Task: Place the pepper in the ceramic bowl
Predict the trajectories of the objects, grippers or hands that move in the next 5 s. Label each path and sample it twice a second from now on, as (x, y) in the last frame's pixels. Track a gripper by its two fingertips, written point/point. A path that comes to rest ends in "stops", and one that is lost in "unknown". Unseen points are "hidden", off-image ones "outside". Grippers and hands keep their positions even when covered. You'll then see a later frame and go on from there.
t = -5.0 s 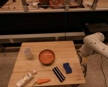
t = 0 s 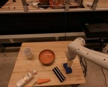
robot's right gripper: (68, 65)/(65, 53) (67, 66)/(64, 53) (65, 66)/(62, 54) (64, 67)/(61, 55) (62, 67)/(59, 55) (61, 68)/(58, 56) (59, 69)/(57, 56) (57, 69)/(55, 57) (57, 70)/(55, 58) (55, 71)/(53, 59) (54, 72)/(52, 59)

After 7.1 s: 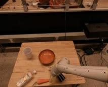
orange toy pepper: (42, 81) (42, 81) (42, 80) (42, 80) (41, 78) stops
robot's right gripper: (49, 80)/(48, 67) (48, 82)/(48, 69) (47, 80)/(46, 72) (47, 76)/(47, 75) stops

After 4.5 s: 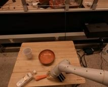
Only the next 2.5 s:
orange toy pepper: (41, 78) (41, 78) (41, 78) (41, 77) (41, 74) (41, 71)
robot's right gripper: (47, 76)/(47, 75) (47, 76)/(47, 75) (47, 76)/(47, 75) (47, 75)/(47, 74) (48, 72)/(48, 71) (48, 69)/(48, 68)

